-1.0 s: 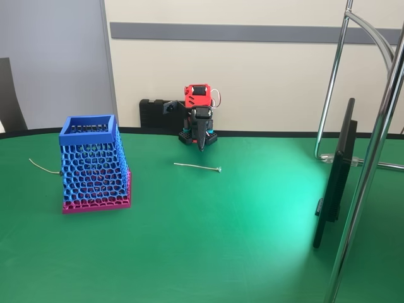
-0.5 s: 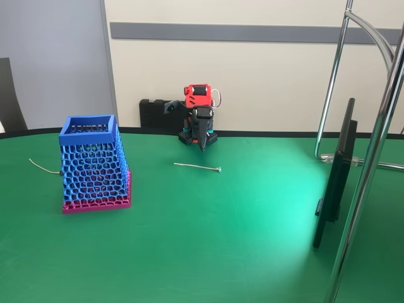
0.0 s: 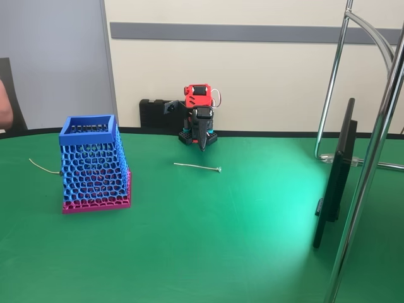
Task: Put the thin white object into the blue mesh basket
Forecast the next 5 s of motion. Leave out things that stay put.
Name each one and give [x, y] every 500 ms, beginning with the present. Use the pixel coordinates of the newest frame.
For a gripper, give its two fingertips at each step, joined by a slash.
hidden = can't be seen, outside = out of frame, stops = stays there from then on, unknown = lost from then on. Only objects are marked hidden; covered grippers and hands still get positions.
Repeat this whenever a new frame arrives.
gripper: [203, 152]/[203, 152] [203, 152]/[203, 152] [203, 151]/[203, 151] [205, 151]/[205, 151] [207, 154]/[207, 154] [210, 160]/[208, 163] [213, 164]/[211, 167] [215, 167]/[213, 170] [217, 170]/[215, 173] [218, 170]/[216, 173] [218, 170]/[218, 170]

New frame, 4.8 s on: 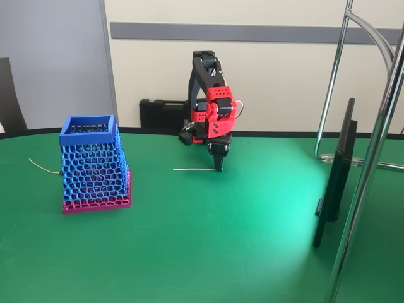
thin white wick with metal tab: [199, 169] [195, 161] [191, 153] [165, 128] [136, 114] [117, 111] [111, 117] [101, 113] [94, 108] hidden hidden
gripper: [218, 170]/[218, 171] [220, 168]/[220, 168] [216, 154]/[216, 154] [195, 127]/[194, 127] [151, 105]/[151, 105] [121, 103]/[120, 102] [124, 112]/[124, 111] [104, 101]/[103, 101] [82, 96]/[77, 90] [89, 93]/[75, 77] [152, 107]/[140, 92]

